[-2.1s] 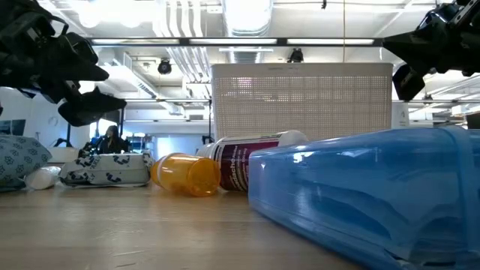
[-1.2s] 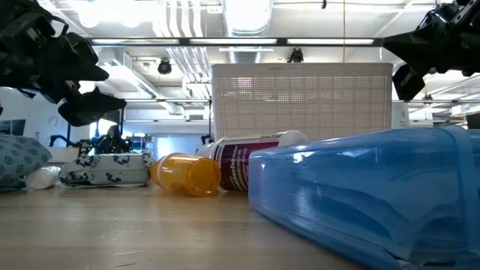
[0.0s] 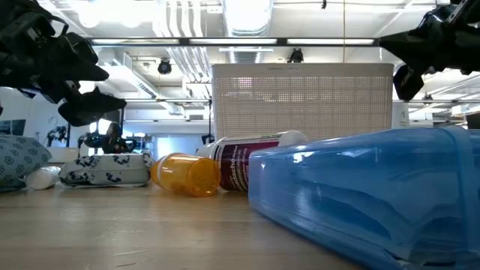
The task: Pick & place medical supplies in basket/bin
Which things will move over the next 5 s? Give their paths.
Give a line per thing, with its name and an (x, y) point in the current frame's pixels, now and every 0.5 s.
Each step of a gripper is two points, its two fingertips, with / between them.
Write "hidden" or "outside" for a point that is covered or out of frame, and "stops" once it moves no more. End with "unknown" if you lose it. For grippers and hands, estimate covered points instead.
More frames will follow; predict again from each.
robot's left gripper: (121, 110)/(109, 88) (121, 109)/(109, 88) (121, 110)/(109, 88) (121, 110)/(109, 88) (121, 109)/(109, 88) (121, 109)/(109, 88) (121, 109)/(109, 88) (121, 109)/(110, 88) (131, 101)/(131, 72) (71, 107)/(87, 94) (20, 130)/(52, 124)
robot's right gripper: (379, 40)/(379, 40) (385, 46)/(385, 46) (366, 55)/(366, 55) (434, 79)/(452, 86) (403, 145)/(445, 155) (418, 184)/(463, 191) (341, 45)/(357, 59) (308, 49)/(320, 58) (303, 47)/(319, 57) (330, 39)/(349, 46) (333, 47)/(352, 53)

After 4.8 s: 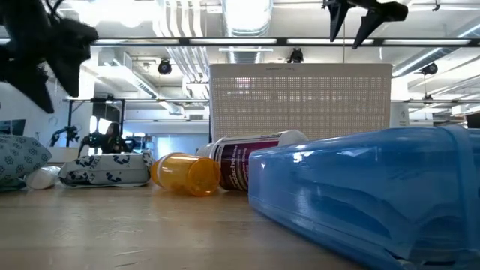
wrapped white gauze roll: (42, 178) (42, 178) (42, 178) (67, 115) (107, 64) (208, 64) hidden hidden hidden hidden hidden
robot's left gripper: (51, 113)/(74, 104) (16, 146)/(52, 139) (17, 186)/(56, 179) (45, 170)/(49, 169) (136, 42)/(138, 39) (238, 38)/(239, 36) (246, 74)/(252, 69) (237, 51)/(244, 48) (231, 27)/(239, 19) (214, 25)/(220, 16) (216, 23)/(221, 14)
robot's right gripper: (333, 43)/(353, 49) (332, 48)/(351, 53) (331, 49)/(350, 54) (331, 50)/(349, 54) (331, 50)/(349, 54) (339, 45)/(355, 51) (342, 39)/(359, 46) (352, 29)/(363, 38) outside outside outside

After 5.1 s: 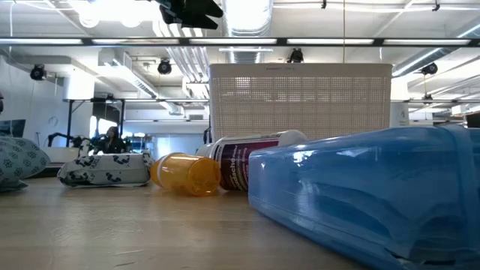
robot's left gripper: (215, 24)/(221, 14) (215, 25)/(221, 15) (216, 28)/(222, 18) (213, 34)/(219, 24) (201, 44)/(209, 30) (154, 75)/(170, 70) (155, 76)/(170, 70) (167, 77)/(176, 70) (163, 83)/(172, 76) stops
robot's right gripper: outside outside outside (436, 22)/(451, 30) (313, 35)/(326, 41) (308, 80)/(326, 85) (337, 34)/(358, 45) (384, 44)/(422, 54) (369, 152)/(415, 162) (376, 184)/(414, 187) (315, 38)/(329, 50)

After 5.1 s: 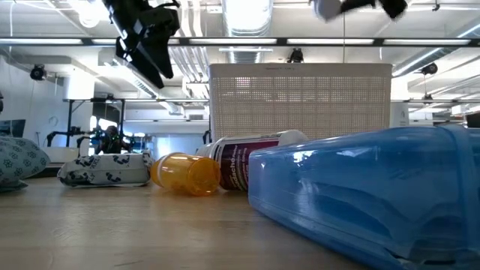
amber pill bottle: (164, 172) (164, 172) (164, 172) (164, 172) (167, 170) (155, 154) (227, 11) hidden hidden hidden hidden
robot's left gripper: (163, 84)/(172, 77) (153, 101)/(167, 94) (164, 95)/(166, 84) (175, 134)/(145, 142) (185, 168)/(156, 177) (164, 158)/(151, 161) (236, 13)/(236, 13) (247, 41)/(251, 46) (196, 53)/(185, 44) (208, 117)/(181, 128) (222, 152)/(200, 167)
robot's right gripper: (311, 5)/(324, 18) (300, 40)/(322, 53) (310, 50)/(332, 61) (312, 53)/(333, 63) (315, 62)/(337, 71) (315, 62)/(337, 70) (312, 56)/(334, 65) (315, 57)/(337, 66) stops

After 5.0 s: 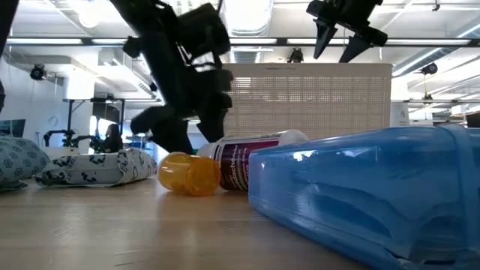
amber pill bottle: (189, 175) (189, 175) (189, 175) (189, 175) (189, 175) (189, 175) (189, 175) (189, 175) (184, 175) (177, 175) (169, 175)
small green container: (199, 162) (199, 162) (162, 113) hidden hidden hidden hidden hidden hidden hidden hidden
white perforated basket: (300, 121) (302, 121) (284, 119) (284, 119) (284, 119) (284, 119) (284, 119) (297, 119) (303, 119) stops
white medicine bottle with purple label: (253, 161) (253, 161) (253, 161) (253, 161) (253, 161) (253, 161) (253, 161) (253, 161) (250, 161) (246, 161) (241, 161)
translucent blue plastic case: (375, 195) (375, 195) (375, 195) (375, 195) (375, 195) (375, 195) (375, 195) (375, 195) (372, 194) (366, 193) (361, 191)
robot's left gripper: (222, 152)/(200, 167) (210, 158)/(194, 165) (171, 108)/(163, 108) outside (230, 20)/(237, 27) (186, 24)/(192, 25) (162, 77)/(169, 80) (192, 93)/(198, 94) (166, 85)/(169, 85) (144, 69)/(148, 59) (146, 76)/(148, 67)
robot's right gripper: (316, 59)/(337, 68) (317, 61)/(338, 69) (317, 61)/(338, 69) (317, 61)/(338, 69) (328, 52)/(348, 61) (338, 27)/(355, 45) outside/(343, 24) (351, 78)/(376, 82) (372, 19)/(386, 47) (463, 68)/(466, 91) (351, 157)/(378, 160)

